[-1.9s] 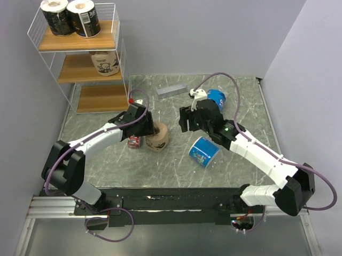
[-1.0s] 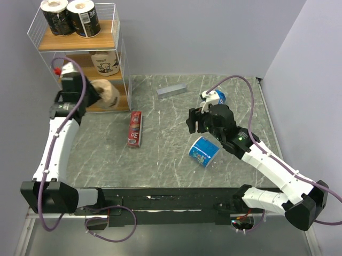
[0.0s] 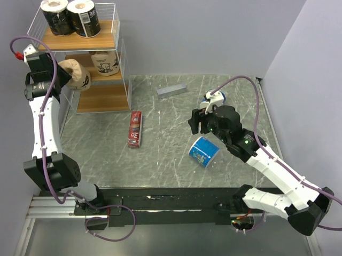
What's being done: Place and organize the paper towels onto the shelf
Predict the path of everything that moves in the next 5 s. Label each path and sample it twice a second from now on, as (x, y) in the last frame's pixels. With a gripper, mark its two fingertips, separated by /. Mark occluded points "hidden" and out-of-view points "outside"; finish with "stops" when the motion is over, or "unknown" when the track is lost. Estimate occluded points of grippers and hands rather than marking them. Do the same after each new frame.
brown-wrapped paper roll: (75, 75) (75, 72) (77, 70) (79, 69) (78, 69) (77, 67) (78, 64) (79, 62) stops
robot's left gripper: (62, 79)/(67, 74) (62, 73)/(67, 68) (62, 66)/(67, 61) (62, 69)/(72, 57) (56, 71)/(66, 61) (67, 85)/(74, 78) (67, 79)/(73, 71) (68, 75)/(74, 68) (79, 91)/(91, 81) (134, 113)/(148, 110) (140, 111)/(156, 110)
robot's right gripper: (189, 121)/(203, 116) (189, 119)/(203, 114) (187, 116)/(201, 111) (186, 117)/(200, 111) (186, 116)/(201, 111) (186, 117)/(200, 111) (186, 116)/(200, 111) (186, 116)/(201, 110) (194, 125)/(208, 124) (201, 147)/(214, 150) (205, 152)/(218, 159)

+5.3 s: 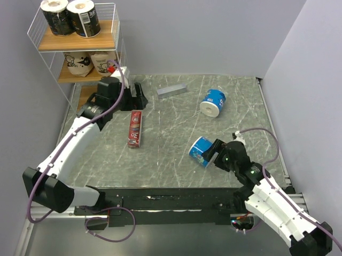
blue-wrapped paper roll: (204, 151) (196, 145) (186, 136) (184, 128) (183, 121) (183, 121) (183, 121) (182, 121) (175, 118) (136, 116) (106, 111)
robot's left gripper: (129, 101)/(147, 101) (117, 102)/(136, 101) (112, 102)/(130, 99) (120, 108)/(136, 104) (151, 109)/(166, 106) (165, 113)/(179, 111) (166, 117)/(180, 115) (172, 118)/(180, 117) (167, 115)/(174, 114) (117, 115)/(124, 112) (93, 117)/(99, 112)
robot's right gripper: (203, 154)/(216, 161) (193, 146)/(205, 149) (172, 132)/(184, 132) (170, 117)/(184, 116) (193, 120)/(208, 119) (199, 123)/(214, 121) (199, 123)/(215, 122) (199, 123)/(215, 122) (201, 123)/(216, 122) (202, 124)/(217, 123) (198, 124)/(213, 123)

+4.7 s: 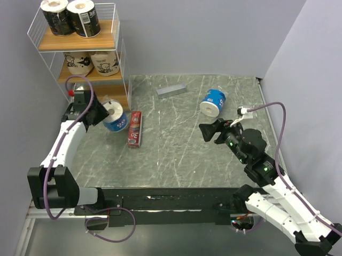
blue-wrapped paper roll: (114, 116) (98, 106) (93, 100) (92, 97) stops
blue-wrapped paper roll: (213, 103) (213, 103) (213, 103) (213, 103) (213, 103) (213, 103) (213, 103) (213, 103) (208, 105) (180, 120) (174, 123)
robot's left gripper: (102, 118)/(108, 113) (87, 113)/(91, 107) (81, 104)/(85, 97) (82, 103)/(85, 96) (81, 100)/(85, 90) (79, 108)/(85, 93) (86, 114)/(95, 100) (96, 122)/(107, 110) (99, 121)/(110, 110) (102, 121)/(113, 111) (106, 122)/(117, 112)
robot's right gripper: (200, 124)/(215, 123) (198, 123)/(213, 122) (199, 121)/(215, 119) (198, 118)/(215, 116) (200, 116)/(217, 114) (202, 108)/(219, 106) (220, 86)/(234, 87) (215, 92)/(225, 93) (208, 96)/(215, 95) (178, 113)/(187, 109) (180, 120)/(192, 119)

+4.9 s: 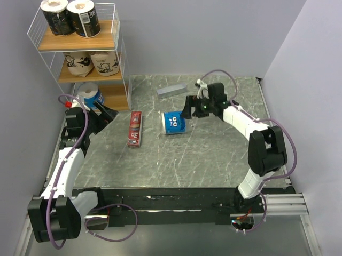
blue-wrapped paper roll: (174, 123) (173, 122) (173, 121) (168, 123) (161, 130) (159, 132) (159, 132) (159, 132) (160, 131) (160, 131) (138, 109)
robot's left gripper: (105, 122)/(117, 112) (107, 122)/(119, 113) (107, 122)/(119, 112) (106, 121)/(118, 112) (104, 119)/(117, 110) (120, 122)/(134, 115) (138, 128)/(153, 123) (146, 129)/(159, 125) (150, 129)/(157, 127) (150, 128)/(157, 127) (128, 110)/(135, 107)
robot's right gripper: (180, 117)/(192, 115) (175, 118)/(185, 118) (173, 119)/(179, 120) (169, 124)/(176, 122) (158, 128)/(167, 122) (155, 134)/(167, 124) (171, 136)/(184, 126) (181, 133)/(194, 125) (184, 131)/(198, 123) (185, 131)/(199, 122) (187, 130)/(201, 121)

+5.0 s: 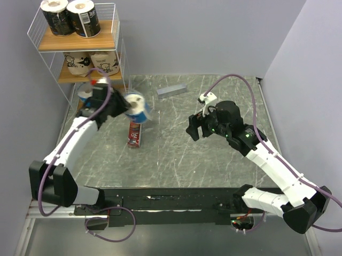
blue-wrapped paper roll: (136, 107) (109, 115) (107, 102) (109, 96) (111, 97) (112, 96) (112, 96) (112, 95) (113, 92) stops
robot's left gripper: (124, 110)/(131, 106) (98, 118)/(104, 113) (96, 106)/(101, 101) (98, 100)/(102, 94) (100, 97)/(106, 89) (101, 97)/(107, 88) (106, 104)/(107, 101) (107, 104)/(109, 101) (111, 101)/(113, 98) (110, 103)/(112, 98) (110, 103)/(119, 96)
robot's right gripper: (187, 130)/(201, 121) (186, 130)/(200, 121) (185, 128)/(199, 119) (185, 123)/(199, 114) (184, 122)/(199, 114) (185, 121)/(200, 112) (186, 121)/(201, 112) (185, 121)/(200, 112) (184, 119)/(199, 110) (186, 120)/(201, 112) (190, 124)/(207, 119)

